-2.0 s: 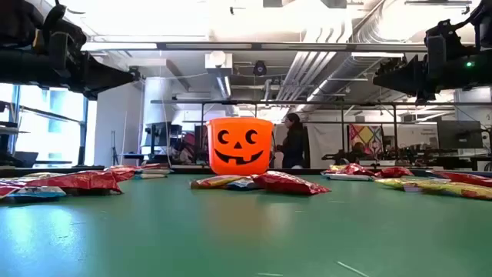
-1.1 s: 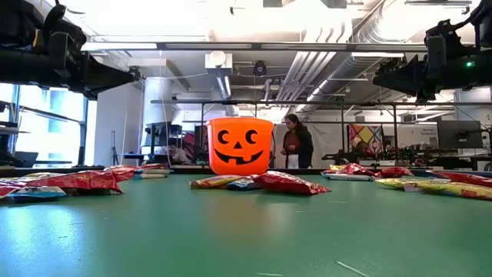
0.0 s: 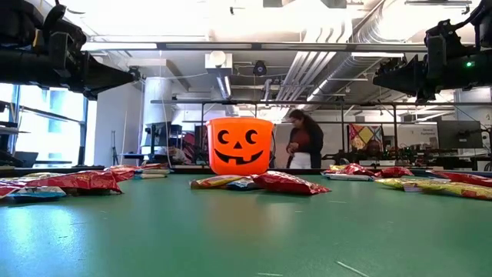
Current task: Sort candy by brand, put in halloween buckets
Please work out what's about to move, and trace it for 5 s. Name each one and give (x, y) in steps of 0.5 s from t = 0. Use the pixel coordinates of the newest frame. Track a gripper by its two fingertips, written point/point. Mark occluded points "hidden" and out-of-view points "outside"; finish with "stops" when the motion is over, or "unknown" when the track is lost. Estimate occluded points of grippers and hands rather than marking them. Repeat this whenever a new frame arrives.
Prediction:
robot's left gripper: (133, 79)/(133, 79) (133, 79)/(133, 79) (133, 79)/(133, 79) (133, 79)/(133, 79) (133, 79)/(133, 79) (133, 79)/(133, 79) (133, 79)/(133, 79) (133, 79)/(133, 79) (133, 79)/(133, 79) (133, 75)/(133, 75) (133, 65)/(133, 65)
robot's right gripper: (373, 83)/(373, 83) (373, 84)/(373, 84) (373, 83)/(373, 83) (373, 71)/(373, 71) (372, 73)/(372, 73) (359, 60)/(359, 60) (336, 59)/(337, 60) (313, 73)/(317, 82) (308, 96)/(310, 108) (291, 106)/(297, 120) (275, 125)/(284, 136)

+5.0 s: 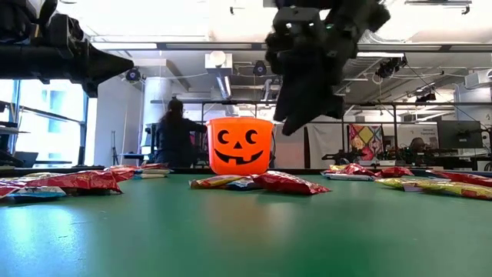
red candy packet: (289, 183) (289, 183) (289, 183) (291, 182) (291, 152) (253, 76) (221, 60) (233, 70) (238, 96) hidden hidden
robot's left gripper: (133, 65)/(133, 65) (133, 77)/(133, 77) (133, 81)/(133, 81) (133, 81)/(133, 81) (133, 81)/(133, 81) (133, 81)/(133, 81) (133, 81)/(133, 81) (131, 75)/(131, 75) (134, 85)/(134, 85) (134, 86)/(134, 86) (135, 91)/(135, 91)
robot's right gripper: (275, 125)/(284, 136) (260, 159)/(274, 164) (271, 172)/(285, 175) (276, 180)/(282, 181) (280, 146)/(281, 146) (239, 65)/(239, 65) (223, 58)/(223, 58) (235, 65)/(235, 65) (236, 94)/(236, 94) (237, 116)/(237, 116) (237, 124)/(237, 124)

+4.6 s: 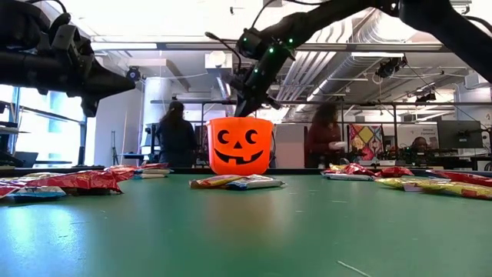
red candy packet: hidden hidden hidden (245, 121) (242, 97) hidden hidden hidden hidden hidden hidden
robot's left gripper: (134, 87)/(134, 87) (135, 92)/(135, 92) (136, 91)/(136, 91) (136, 96)/(136, 96) (136, 97)/(136, 97) (136, 102)/(136, 102) (136, 104)/(136, 104) (136, 113)/(136, 113) (136, 116)/(136, 116) (137, 112)/(137, 112) (146, 107)/(146, 107)
robot's right gripper: (236, 120)/(236, 120) (237, 124)/(237, 124) (240, 129)/(240, 129) (246, 119)/(246, 119) (239, 94)/(239, 94) (240, 119)/(240, 119) (239, 139)/(239, 139) (236, 137)/(242, 138) (239, 95)/(239, 95) (220, 83)/(220, 83) (202, 68)/(202, 68)

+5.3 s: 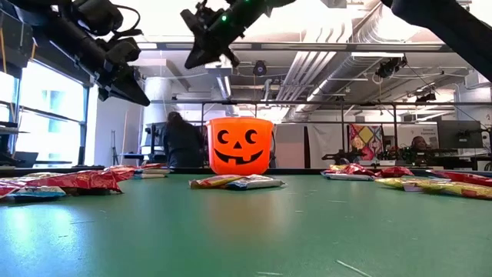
red candy packet: (121, 172) (121, 172) (121, 172) (121, 172) (121, 172) (119, 172) (145, 146) (177, 114) (214, 92) (238, 111) hidden
robot's left gripper: (149, 104)/(149, 104) (144, 108)/(144, 108) (134, 124)/(134, 124) (125, 150)/(127, 151) (129, 163)/(131, 168) (125, 172)/(126, 175) (146, 148)/(146, 148) (175, 108)/(175, 108) (219, 89)/(219, 89) (242, 107)/(242, 107) (244, 138)/(244, 138)
robot's right gripper: (188, 69)/(188, 69) (208, 52)/(208, 52) (260, 61)/(260, 61) (262, 63)/(262, 63) stops

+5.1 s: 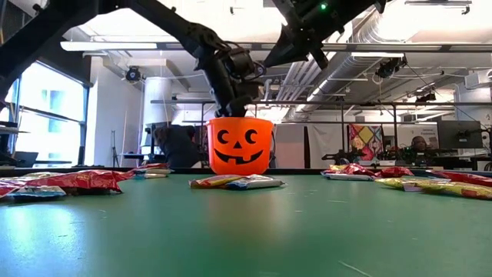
red candy packet: (354, 170) (354, 170) (354, 170) (354, 170) (354, 170) (354, 170) (354, 170) (354, 170) (347, 161) (311, 116) (259, 89)
robot's left gripper: (243, 138)/(243, 138) (242, 133)/(244, 133) (243, 96)/(243, 95) (221, 77)/(221, 77) (212, 83)/(212, 83) (214, 81)/(214, 81) (215, 81)/(215, 81) (215, 81)/(215, 81) (215, 81)/(215, 81) (215, 79)/(215, 79) (205, 62)/(205, 62)
robot's right gripper: (265, 65)/(265, 65) (269, 67)/(269, 67) (276, 73)/(276, 73) (306, 86)/(306, 86) (403, 101)/(404, 109) (351, 147)/(366, 151) (349, 158)/(366, 160) (355, 169)/(364, 170) (350, 160)/(350, 160) (308, 103)/(308, 103) (252, 76)/(252, 76)

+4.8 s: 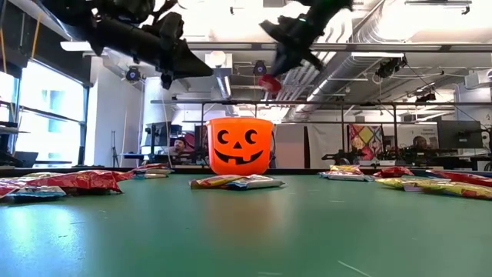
red candy packet: (270, 84) (243, 98) hidden hidden hidden hidden hidden hidden hidden hidden hidden
robot's left gripper: (212, 72)/(212, 72) (191, 59)/(191, 59) (188, 56)/(188, 56) (188, 59)/(188, 59) (186, 63)/(186, 63) (186, 62)/(186, 62) (186, 61)/(186, 61) (185, 64)/(185, 64) (185, 64)/(185, 64) (179, 71)/(179, 71) (172, 85)/(172, 85)
robot's right gripper: (268, 78)/(268, 78) (243, 94)/(243, 94) (237, 136)/(237, 136) (233, 140)/(237, 141) (234, 100)/(235, 100) (219, 90)/(219, 90) (207, 80)/(207, 80) (197, 94)/(197, 94) (205, 93)/(205, 93) (254, 77)/(254, 77) (275, 62)/(275, 62)

